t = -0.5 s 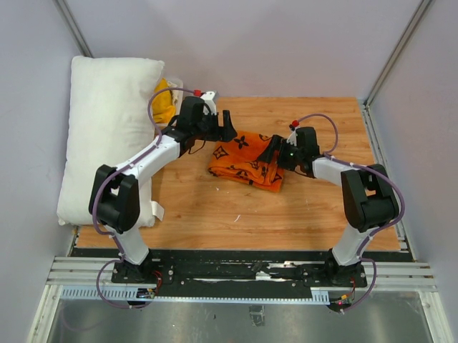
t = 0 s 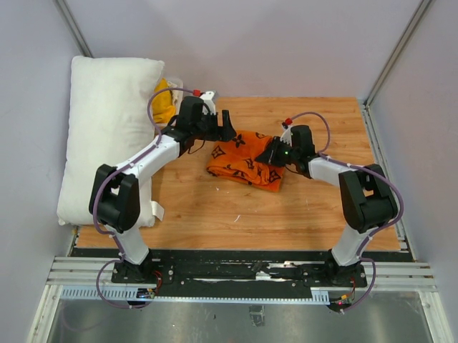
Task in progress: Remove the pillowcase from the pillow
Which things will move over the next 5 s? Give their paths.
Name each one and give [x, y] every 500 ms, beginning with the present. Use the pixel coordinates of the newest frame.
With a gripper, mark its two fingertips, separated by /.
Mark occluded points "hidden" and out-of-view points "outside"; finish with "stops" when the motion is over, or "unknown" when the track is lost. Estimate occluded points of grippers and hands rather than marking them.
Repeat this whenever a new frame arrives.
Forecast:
robot's left gripper: [218, 132]/[236, 134] [214, 133]/[232, 134] [216, 134]/[234, 136] [227, 143]/[242, 146] [224, 140]/[240, 142] [223, 140]/[239, 142] [222, 140]/[239, 143] [221, 140]/[237, 143] stops
robot's right gripper: [256, 160]/[257, 160] [268, 153]/[268, 153] [267, 163]/[274, 172] [276, 152]/[286, 155] [261, 171]/[270, 174] [259, 175]/[270, 179] [261, 177]/[264, 179] [262, 167]/[264, 168] [267, 174]/[268, 175] [272, 179]/[275, 180] [278, 161]/[286, 163]

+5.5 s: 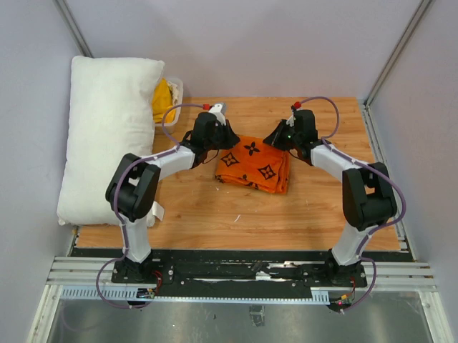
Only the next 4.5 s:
orange patterned pillowcase: [254, 164] [254, 164] [254, 164] [254, 164] [254, 164] [242, 167] [232, 169] [221, 171] [210, 173] [193, 175]
robot's left gripper: [239, 139]/[239, 139] [232, 145]/[232, 145] [220, 128]/[236, 128] [206, 173]/[225, 172] [227, 196]/[227, 196] [219, 175]/[219, 175] [180, 151]/[180, 151] [178, 145]/[179, 144] [176, 144]/[177, 144] [174, 144]/[175, 144]
robot's right gripper: [265, 141]/[265, 141] [280, 149]/[281, 150] [280, 124]/[297, 132] [274, 134]/[287, 139] [279, 139]/[282, 140] [276, 160]/[279, 161] [258, 166]/[262, 167] [251, 168]/[256, 168] [237, 172]/[241, 171] [220, 177]/[223, 176]

